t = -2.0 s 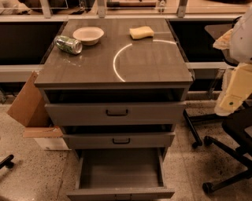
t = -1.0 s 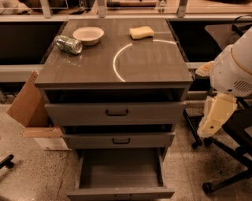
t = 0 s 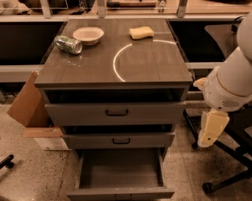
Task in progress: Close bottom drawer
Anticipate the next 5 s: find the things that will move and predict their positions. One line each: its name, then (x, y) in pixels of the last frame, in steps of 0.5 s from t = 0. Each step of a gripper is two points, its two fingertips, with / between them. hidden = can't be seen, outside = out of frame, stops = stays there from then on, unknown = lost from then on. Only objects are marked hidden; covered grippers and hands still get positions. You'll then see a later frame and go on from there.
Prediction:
robot gripper with yellow fingers: (194, 84)/(203, 145) (193, 99)/(202, 155) (192, 114)/(201, 166) (186, 120)/(198, 172) (173, 134)/(193, 185) (165, 148)/(187, 196) (162, 157)/(183, 199) (155, 163)/(178, 199) (148, 170)/(172, 199) (145, 177)/(168, 199) (144, 183)/(163, 199)

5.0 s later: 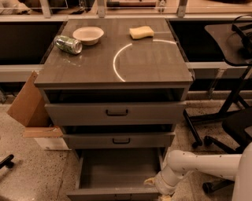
gray drawer with black handle: (121, 175) (121, 175) (121, 175) (121, 175) (121, 174) (121, 172) (121, 171) (121, 169) (121, 166) (121, 163) (121, 161)
robot gripper with yellow fingers: (144, 183)/(163, 199) (146, 195)/(155, 199) (148, 199)/(151, 199) (147, 199)/(149, 199) (145, 199)/(148, 199) (144, 199)/(146, 199) (143, 198)/(145, 199) (143, 195)/(145, 199) (142, 190)/(144, 193) (141, 182)/(143, 186) (140, 175)/(141, 179)

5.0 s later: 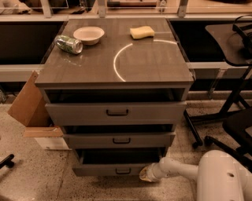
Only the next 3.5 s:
gray drawer with black handle: (121, 161) (121, 158) (120, 158) (120, 156) (120, 155) stops
robot gripper with yellow fingers: (140, 175)/(141, 179) (140, 174)/(141, 177) (139, 169)/(140, 172) (139, 168)/(141, 172) (139, 165)/(141, 168) stops

